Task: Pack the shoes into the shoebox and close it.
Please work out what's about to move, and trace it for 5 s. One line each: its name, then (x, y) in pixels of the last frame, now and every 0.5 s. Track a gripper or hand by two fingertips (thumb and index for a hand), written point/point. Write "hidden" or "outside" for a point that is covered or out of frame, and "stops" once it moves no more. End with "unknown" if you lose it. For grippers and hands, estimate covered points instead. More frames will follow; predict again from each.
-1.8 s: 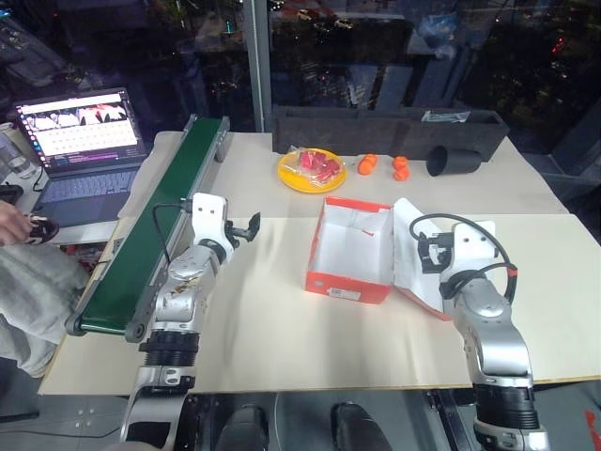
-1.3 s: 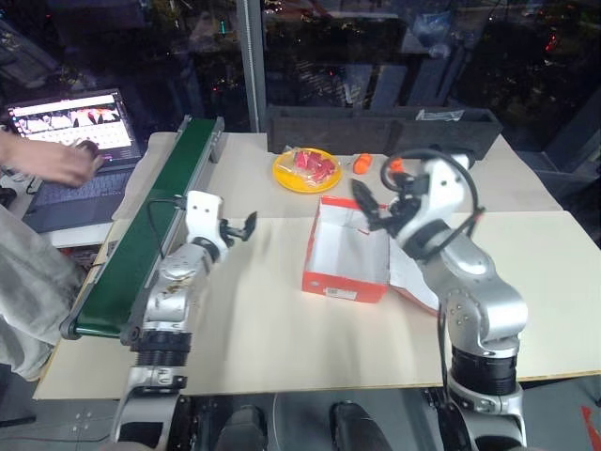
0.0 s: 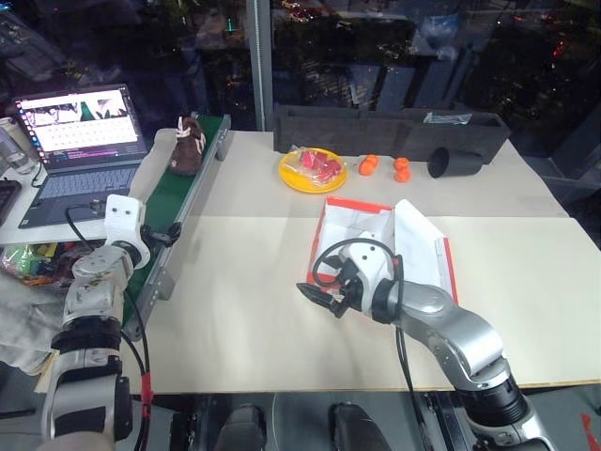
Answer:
brown shoe with pink stripes: (188, 146) (175, 171) (159, 199) (156, 213) (164, 208) (259, 196) (322, 193) (329, 197) (333, 198) (356, 221) (372, 247)
left gripper: (131, 218)/(179, 224) (109, 180)/(158, 184) (127, 191)/(172, 200) (134, 205)/(166, 216) (143, 199)/(174, 210) (243, 195)/(263, 203) (310, 195)/(323, 202) (317, 199)/(331, 207) (321, 200)/(334, 209) (313, 222)/(328, 234) (312, 238)/(328, 253)
right gripper: (297, 285)/(322, 258) (297, 289)/(321, 264) (296, 290)/(321, 266) (299, 285)/(325, 261) (301, 280)/(329, 257) (326, 211)/(343, 200) (336, 171)/(348, 168) (334, 176)/(346, 171) (335, 181)/(344, 175) (359, 209)/(365, 202) (370, 234)/(374, 225)

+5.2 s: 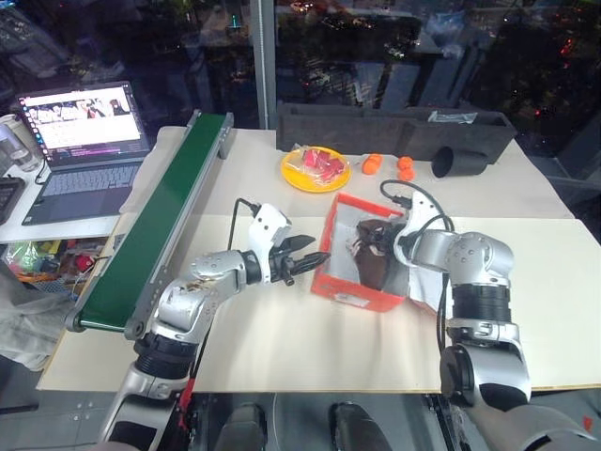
brown shoe with pink stripes: hidden hidden hidden (77, 126) (160, 124) (205, 131) (192, 154) (177, 178) (168, 205) (246, 173) (319, 202)
left gripper: (315, 239)/(331, 255) (288, 218)/(306, 230) (158, 193)/(200, 195) (153, 202)/(197, 207) (154, 205)/(199, 211) (152, 206)/(198, 212) (145, 206)/(192, 213) (139, 207)/(187, 213) (148, 209)/(182, 220) (225, 184)/(258, 190) (296, 207)/(325, 223)
right gripper: (366, 239)/(370, 229) (369, 205)/(375, 197) (294, 277)/(312, 247) (291, 295)/(308, 264) (295, 292)/(313, 263) (300, 288)/(319, 261) (304, 288)/(325, 259) (307, 288)/(331, 257) (308, 288)/(332, 257) (325, 210)/(355, 207) (325, 203)/(340, 195)
human hand on the left: outside outside outside (69, 112)/(94, 127) (96, 148)/(112, 144) (45, 225)/(58, 215) outside outside outside outside outside

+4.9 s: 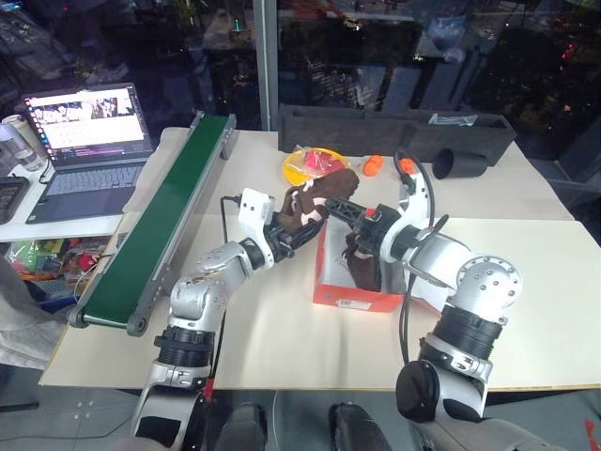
brown shoe with pink stripes: (316, 201) (329, 206) (329, 203) (328, 202) (371, 200) (356, 236) (337, 258) stops
left gripper: (293, 207)/(323, 222) (306, 209)/(335, 225) (307, 209)/(336, 225) (306, 209)/(335, 227) (297, 235)/(320, 261) (300, 246)/(321, 276) (309, 252)/(330, 282) (315, 253)/(334, 285) stops
right gripper: (325, 203)/(340, 195) (327, 201)/(342, 195) (336, 208)/(345, 200) (334, 204)/(343, 197) (381, 202)/(388, 195) (363, 234)/(368, 226) (336, 256)/(340, 249) (355, 211)/(360, 204) (407, 291)/(412, 286) (415, 336)/(421, 332) (417, 318)/(423, 314)

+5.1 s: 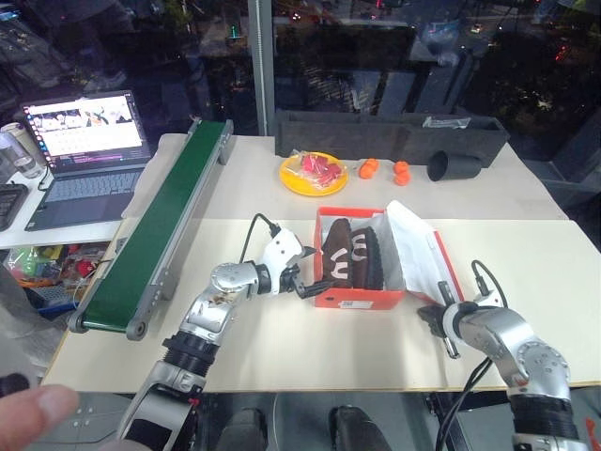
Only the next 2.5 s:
brown shoe with pink stripes: (366, 259) (371, 255) (377, 251) hidden hidden hidden
brown shoe with pink stripes: (337, 256) (346, 255) (354, 255) hidden hidden hidden
red shoebox with hinged lid: (359, 257) (366, 255) (371, 250) stops
white handheld controller: (9, 374) (49, 338) hidden hidden hidden hidden
left gripper: (316, 250)/(334, 282) (313, 247)/(333, 279) (311, 241)/(330, 273) (310, 241)/(330, 272) (297, 236)/(319, 265) (283, 231)/(309, 256)
right gripper: (417, 312)/(424, 307) (448, 268)/(455, 263) (476, 180)/(486, 177) (368, 249)/(374, 245) (382, 234)/(388, 230) (404, 216)/(410, 211)
human hand on the left: (75, 397)/(19, 413) (153, 392)/(70, 381) outside outside outside outside

